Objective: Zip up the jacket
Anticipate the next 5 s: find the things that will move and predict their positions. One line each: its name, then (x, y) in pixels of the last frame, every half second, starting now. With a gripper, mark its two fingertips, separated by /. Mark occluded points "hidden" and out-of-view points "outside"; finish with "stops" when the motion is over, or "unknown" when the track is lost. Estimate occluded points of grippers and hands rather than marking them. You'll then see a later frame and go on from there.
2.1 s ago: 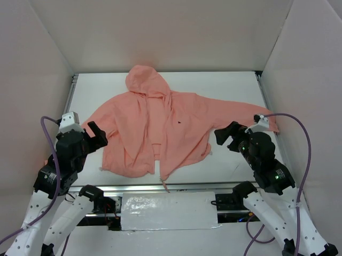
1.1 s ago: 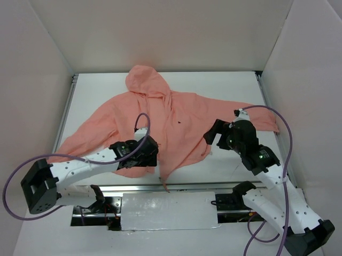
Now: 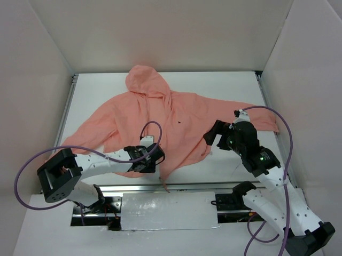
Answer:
robot's left gripper: (144, 168)/(152, 168) (149, 169)/(153, 169) (154, 169)/(154, 169) (150, 163)/(150, 163) (152, 160)/(152, 160) (153, 160)/(153, 160) (152, 163)/(154, 163) (153, 165)/(154, 165) stops
robot's right gripper: (204, 136)/(221, 139) (204, 136)/(221, 139) (199, 139)/(215, 141) (173, 151)/(182, 150) (157, 159)/(161, 158) (152, 158)/(153, 158) (152, 159)/(152, 159) (153, 157)/(153, 157) (153, 160)/(155, 160) stops

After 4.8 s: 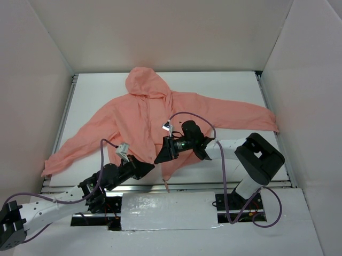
robot's left gripper: (154, 165)/(154, 165) (154, 166)/(154, 166) (151, 165)/(159, 167) (154, 163)/(158, 164) (155, 163)/(157, 164) (157, 164)/(158, 164) (156, 163)/(158, 164) (156, 164)/(157, 164) (157, 165)/(157, 165) (151, 165)/(151, 165) (134, 160)/(134, 160)
robot's right gripper: (154, 162)/(156, 161) (155, 158)/(156, 158) (155, 158)/(155, 158) (155, 158)/(155, 158) (155, 158)/(155, 158) (156, 160)/(156, 160) (156, 160)/(156, 160) (157, 161)/(157, 161) (156, 161)/(157, 161) (159, 156)/(164, 155) (164, 172)/(172, 168)

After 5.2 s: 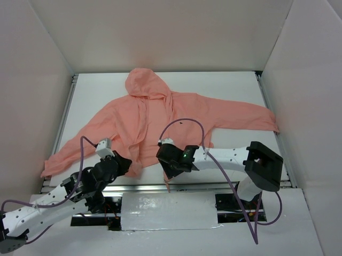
robot's left gripper: (130, 160)/(130, 160) (131, 164)/(131, 164) (132, 164)/(132, 164) (132, 164)/(132, 164) (137, 158)/(137, 158) (143, 147)/(143, 147) (153, 150)/(153, 150) stops
robot's right gripper: (168, 175)/(176, 171) (167, 176)/(174, 172) (167, 179)/(174, 175) (168, 177)/(168, 177) (164, 148)/(164, 148) (170, 152)/(170, 152) (166, 152)/(166, 152) (163, 153)/(163, 153) stops

